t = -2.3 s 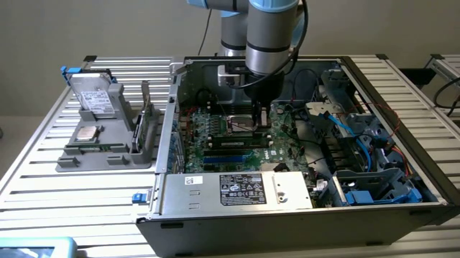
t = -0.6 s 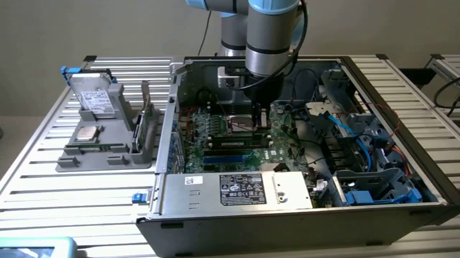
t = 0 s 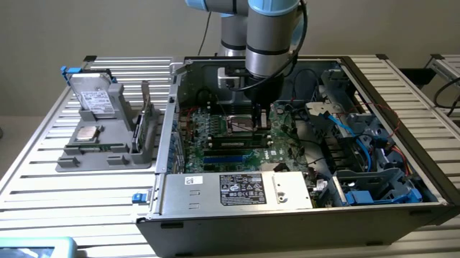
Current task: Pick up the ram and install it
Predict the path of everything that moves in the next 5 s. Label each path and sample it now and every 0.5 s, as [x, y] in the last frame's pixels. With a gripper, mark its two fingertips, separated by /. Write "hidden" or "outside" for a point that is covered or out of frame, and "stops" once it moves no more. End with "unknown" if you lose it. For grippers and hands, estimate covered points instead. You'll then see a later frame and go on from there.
gripper: [256, 139]/[256, 139] [256, 137]/[256, 137] [251, 134]/[251, 135] [241, 135]/[241, 135] [232, 136]/[232, 136] [231, 136]/[231, 136] stops

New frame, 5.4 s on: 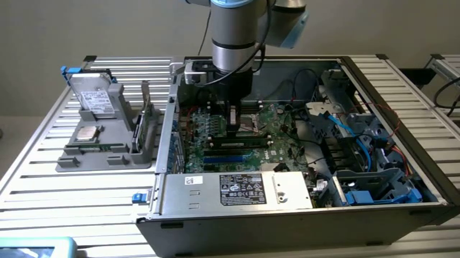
gripper: [232, 136]/[232, 136] [236, 134]/[236, 134] [241, 134]/[241, 134] stops

